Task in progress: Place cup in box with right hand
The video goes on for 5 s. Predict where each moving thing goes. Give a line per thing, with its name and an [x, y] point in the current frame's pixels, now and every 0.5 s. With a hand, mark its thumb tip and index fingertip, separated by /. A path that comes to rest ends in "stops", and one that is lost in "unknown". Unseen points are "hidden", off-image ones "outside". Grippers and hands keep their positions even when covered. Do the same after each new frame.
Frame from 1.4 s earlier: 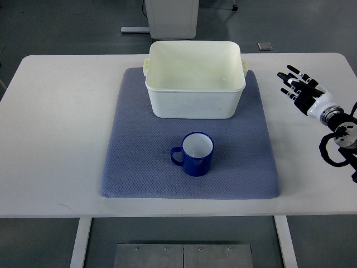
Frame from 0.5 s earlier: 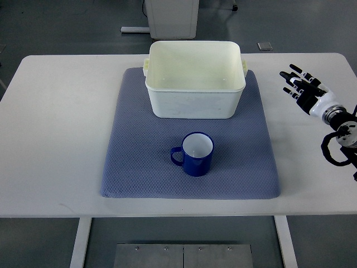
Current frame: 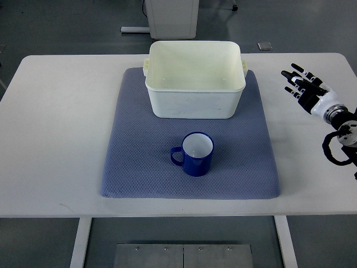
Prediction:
right robot hand: [282, 73]/[292, 65] [283, 71]/[293, 64] [284, 70]/[294, 62] [285, 68]/[296, 61] [298, 56]/[310, 49] [302, 60]/[314, 50] [307, 62]/[318, 44] [309, 99]/[317, 65] [302, 131]/[308, 87] [275, 146]/[281, 100] [249, 161]/[254, 114]

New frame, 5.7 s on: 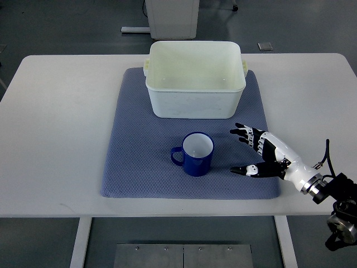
blue mug: [196, 154] [196, 154] [196, 154] [196, 154] [196, 154] [196, 154] [195, 154] [192, 155] [192, 151] [204, 142] [220, 122]
right robot hand: [231, 170]/[236, 124] [215, 171]/[221, 126] [205, 172]/[210, 126] [199, 170]/[205, 125] [194, 170]/[200, 126] [189, 170]/[195, 126] [186, 168]/[193, 127] [182, 167]/[192, 132] [180, 163]/[190, 129] [192, 152]/[203, 119] [207, 133]/[221, 97]

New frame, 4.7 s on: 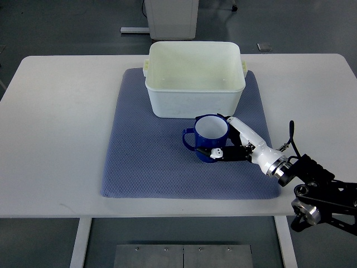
blue mug: [209, 138] [226, 114] [234, 86] [220, 58] [198, 50] [197, 45] [202, 47] [206, 48] [205, 48] [206, 51] [199, 73]
right robot hand: [196, 149]/[209, 115] [212, 125]/[227, 89] [220, 97]/[237, 59] [204, 66]/[222, 31] [184, 56]/[199, 25] [183, 50]/[198, 22] [187, 51]/[202, 25] [191, 51]/[206, 27] [190, 52]/[205, 27] [192, 57]/[202, 27] [190, 58]/[198, 28]

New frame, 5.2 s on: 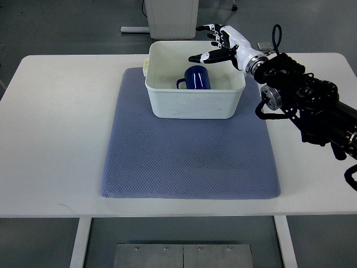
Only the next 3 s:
right robot hand: [189, 59]/[196, 28] [196, 54]/[204, 24] [231, 34]/[241, 8] [272, 45]/[286, 21] [290, 61]/[303, 43] [288, 76]/[301, 62] [279, 81]/[291, 69]

